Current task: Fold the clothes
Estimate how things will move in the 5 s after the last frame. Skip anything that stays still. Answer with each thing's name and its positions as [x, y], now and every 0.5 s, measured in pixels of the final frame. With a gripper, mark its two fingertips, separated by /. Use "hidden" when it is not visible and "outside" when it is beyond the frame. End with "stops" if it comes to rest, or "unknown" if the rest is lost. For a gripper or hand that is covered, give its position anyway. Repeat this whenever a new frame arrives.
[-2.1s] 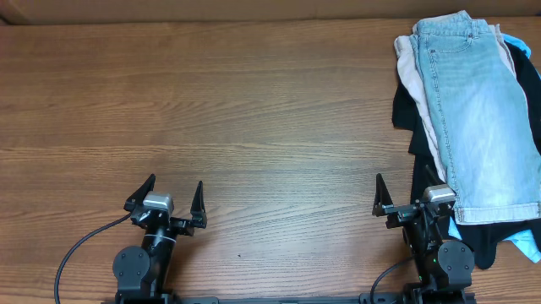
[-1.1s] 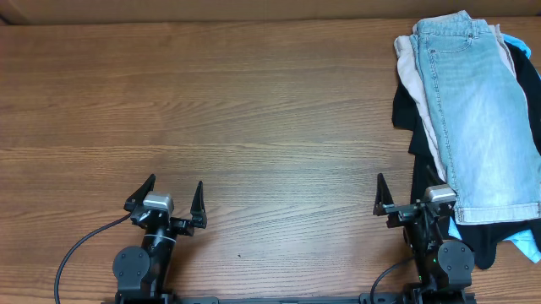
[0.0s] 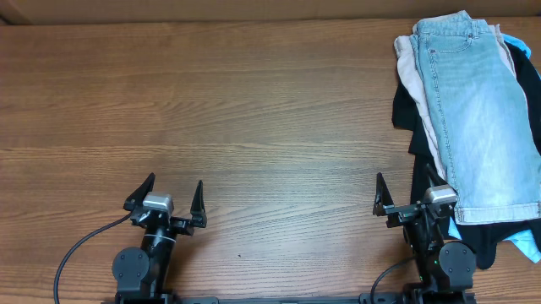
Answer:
light blue denim shorts: [478, 121] [478, 121] [478, 121] [478, 121] [478, 121] [478, 121] [478, 121] [448, 127] [354, 147] [325, 165] [325, 165]
robot's left gripper: [155, 174]/[200, 181] [147, 160]/[196, 170] [136, 119]/[188, 130] [153, 122]/[198, 130] [162, 122]/[203, 128] [165, 120]/[205, 125] [164, 117]/[205, 123] [152, 103]/[194, 105] [102, 112]/[146, 105] [159, 103]/[200, 106] [243, 129]/[273, 146]
robot's right gripper: [379, 174]/[424, 166] [399, 141]/[453, 131] [409, 98]/[465, 96] [398, 81]/[441, 81] [420, 104]/[446, 106] [426, 108]/[444, 110] [441, 109]/[442, 109] [393, 79]/[393, 79] [214, 176]/[231, 165] [297, 103]/[330, 103] [383, 83]/[414, 94]

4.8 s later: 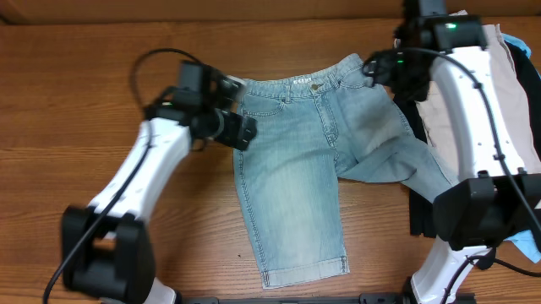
light blue denim shorts: [325, 165] [325, 165] [309, 150] [263, 141] [245, 138] [245, 138] [245, 139] [250, 148] stops
robot's left gripper: [223, 119]/[257, 133] [237, 136]/[269, 151] [199, 118]/[233, 123] [142, 107]/[179, 102] [144, 80]/[184, 77] [145, 79]/[185, 75] [145, 76]/[185, 72] [145, 75]/[185, 72] [170, 64]/[208, 73] [255, 86]/[282, 110] [253, 100]/[281, 118]
robot's right gripper: [368, 84]/[400, 93] [383, 82]/[414, 93] [384, 86]/[416, 97] [356, 110]/[384, 117] [336, 145]/[359, 148] [340, 149]/[348, 150] [333, 154]/[334, 154] [264, 224]/[291, 214] [304, 160]/[337, 162] [343, 136]/[377, 147] [342, 136]/[377, 146]

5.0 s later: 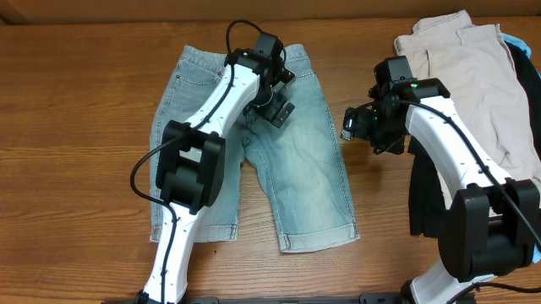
light blue denim shorts: [250, 148] [207, 158] [163, 167] [137, 173] [137, 173] [142, 170] [171, 157] [200, 143] [223, 132] [223, 132] [230, 131]
robot's left gripper: [253, 100]/[281, 118] [168, 108]/[203, 102] [124, 134]/[153, 113] [110, 82]/[148, 66] [108, 67]/[150, 54] [105, 67]/[148, 55] [108, 67]/[151, 55] [121, 63]/[164, 54] stops
robot's right gripper: [342, 136]/[377, 146] [342, 135]/[374, 144] [301, 152]/[328, 153] [272, 176]/[295, 170] [275, 175]/[296, 171] [265, 179]/[267, 179] [311, 95]/[312, 95] [344, 62]/[355, 66] [310, 103]/[336, 108] [259, 197]/[280, 189] [270, 225]/[288, 215]

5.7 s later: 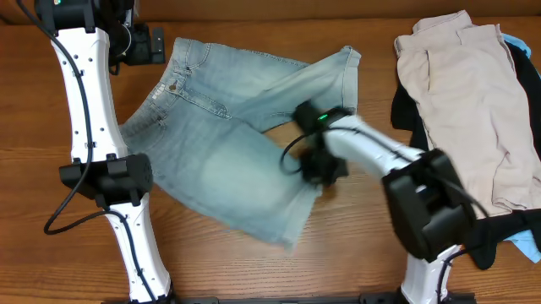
light blue denim shorts: [240, 131] [263, 126] [267, 125] [267, 125] [267, 125] [255, 128] [251, 128] stops
robot's left gripper: [122, 62]/[166, 57] [127, 78]/[169, 75] [158, 88]/[195, 88] [207, 95]/[239, 108] [192, 114]/[226, 121] [170, 140]/[207, 138] [156, 134]/[195, 127] [120, 107]/[171, 93] [136, 200]/[168, 167] [131, 221]/[142, 188] [149, 197]/[158, 177]
robot's right gripper: [321, 179]/[323, 179] [359, 122]/[379, 130] [339, 105]/[375, 116] [339, 105]/[375, 116] [339, 106]/[376, 117] [341, 106]/[377, 116] [345, 101]/[383, 111] [389, 107]/[435, 130] [373, 144]/[415, 165] [355, 159]/[393, 174] [355, 158]/[389, 172]

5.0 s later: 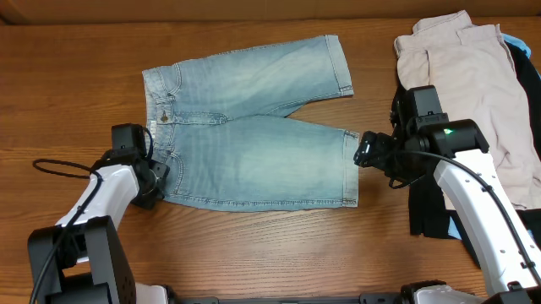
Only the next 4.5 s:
light blue denim shorts: [250, 128] [250, 128] [250, 128] [250, 129] [246, 133] [242, 135] [238, 137] [233, 136] [229, 134] [228, 133]
robot's left gripper: [149, 197]/[158, 177] [156, 189]/[156, 188] [156, 189]/[156, 188] [156, 190]/[156, 188] [151, 193]/[152, 192] [135, 193]/[136, 192] [132, 199]/[133, 198] [134, 171]/[135, 170] [134, 155]/[140, 147] [111, 141]/[140, 113]
robot's right gripper: [355, 158]/[389, 172] [341, 184]/[360, 193] [343, 198]/[358, 205] [345, 200]/[355, 205] [365, 182]/[366, 183] [382, 164]/[383, 164] [363, 129]/[364, 130] [330, 86]/[332, 86] [306, 69]/[311, 69] [294, 80]/[327, 82]

